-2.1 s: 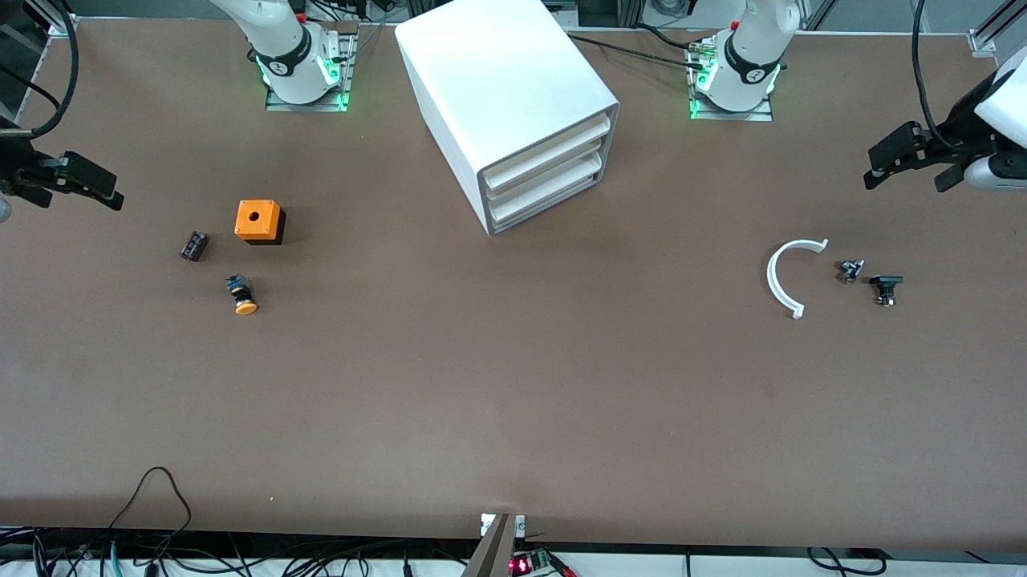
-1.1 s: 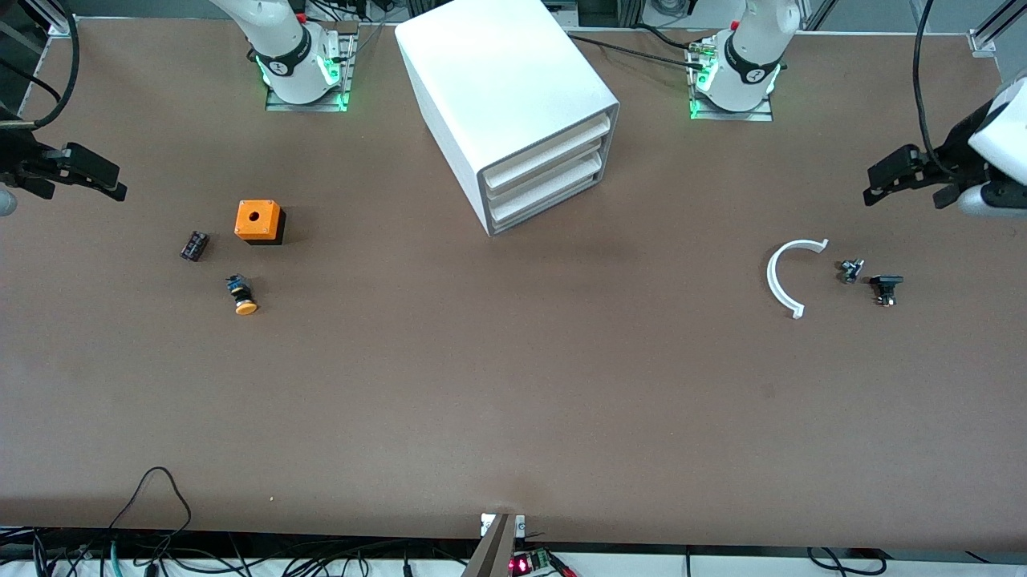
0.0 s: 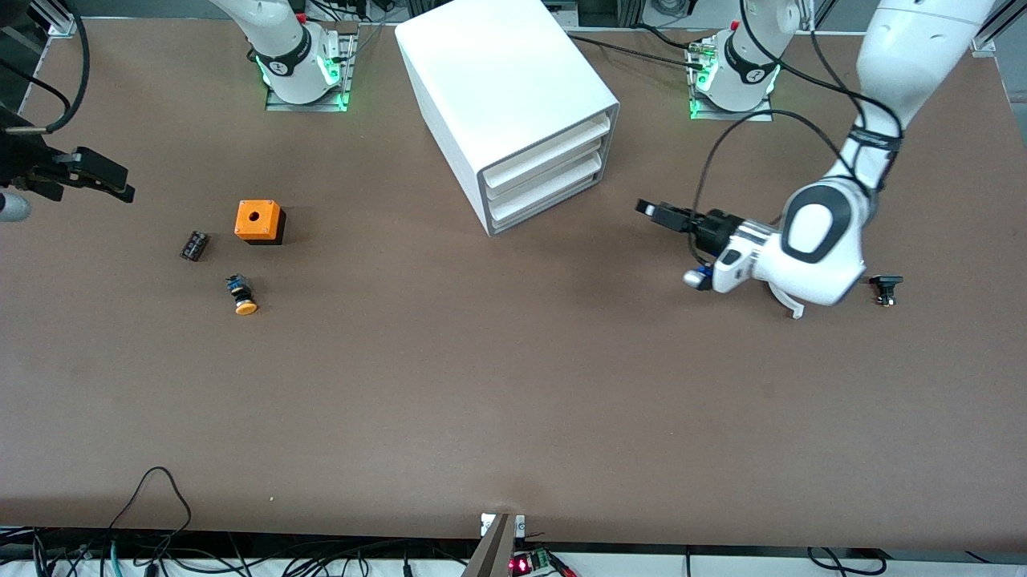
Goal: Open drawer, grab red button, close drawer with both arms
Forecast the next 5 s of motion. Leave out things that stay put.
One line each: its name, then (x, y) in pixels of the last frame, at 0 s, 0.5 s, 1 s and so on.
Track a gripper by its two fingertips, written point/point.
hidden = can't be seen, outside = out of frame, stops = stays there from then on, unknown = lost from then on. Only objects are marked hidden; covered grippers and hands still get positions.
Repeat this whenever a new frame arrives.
white drawer: (525, 135) (525, 135) (525, 135) (532, 147) (561, 193) (568, 205) stops
robot's left gripper: (635, 203)/(656, 205) (575, 167)/(599, 175) (559, 154)/(583, 162) (569, 166)/(578, 169) (613, 233)/(624, 235) (706, 272)/(744, 290) (837, 205)/(901, 222) (891, 191)/(959, 198) stops
robot's right gripper: (65, 196)/(130, 198) (137, 222)/(198, 218) (157, 225)/(217, 219) (166, 227)/(226, 220) (227, 224)/(286, 210) (345, 242)/(398, 218) (465, 250)/(510, 219) (536, 222)/(570, 183) (561, 226)/(571, 179) (562, 227)/(556, 181) (563, 241)/(556, 197)

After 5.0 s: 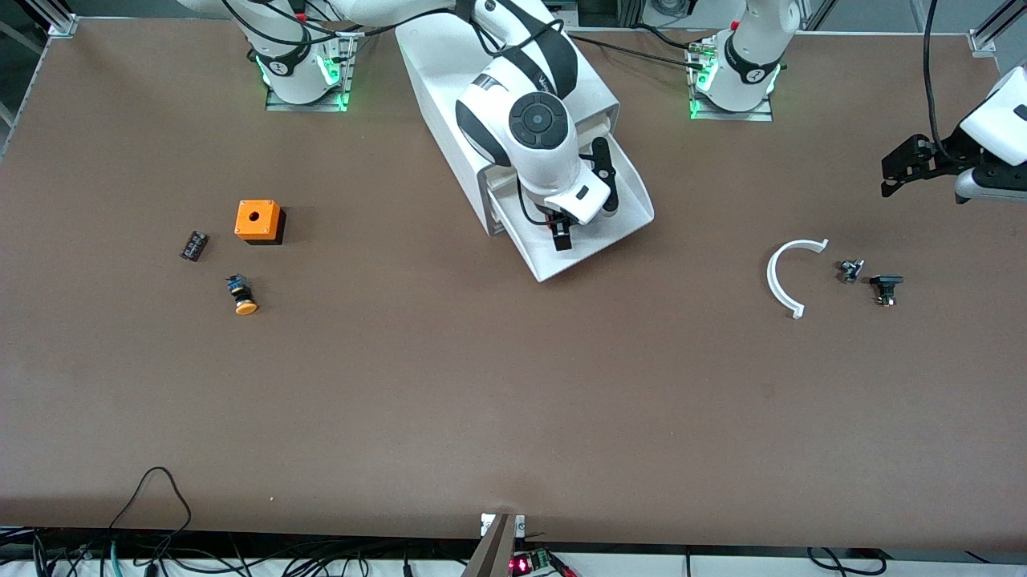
white drawer: (568, 205) (568, 205) (568, 205) (568, 205) (568, 205) (568, 205) (568, 205) (557, 187) (526, 137) stops
red button with black body: (566, 215) (566, 215) (566, 215) (565, 216) (556, 220) (484, 255) (388, 287) (322, 296) (307, 290) stops
robot's left gripper: (885, 192)/(954, 198) (886, 192)/(954, 198) (886, 192)/(954, 198) (886, 192)/(954, 198) (883, 193)/(952, 199) (753, 266)/(807, 262) (625, 287)/(666, 275) (583, 260)/(624, 250) (541, 192)/(584, 191) (563, 219)/(607, 215) (715, 264)/(770, 262)
robot's right gripper: (563, 241)/(556, 197) (566, 241)/(560, 201) (567, 235)/(561, 203) (569, 228)/(565, 210) (571, 227)/(568, 207) (493, 267)/(506, 248) (361, 308)/(382, 297) (311, 301)/(330, 295) (299, 297)/(318, 292) (287, 293)/(317, 286) (254, 276)/(302, 270)

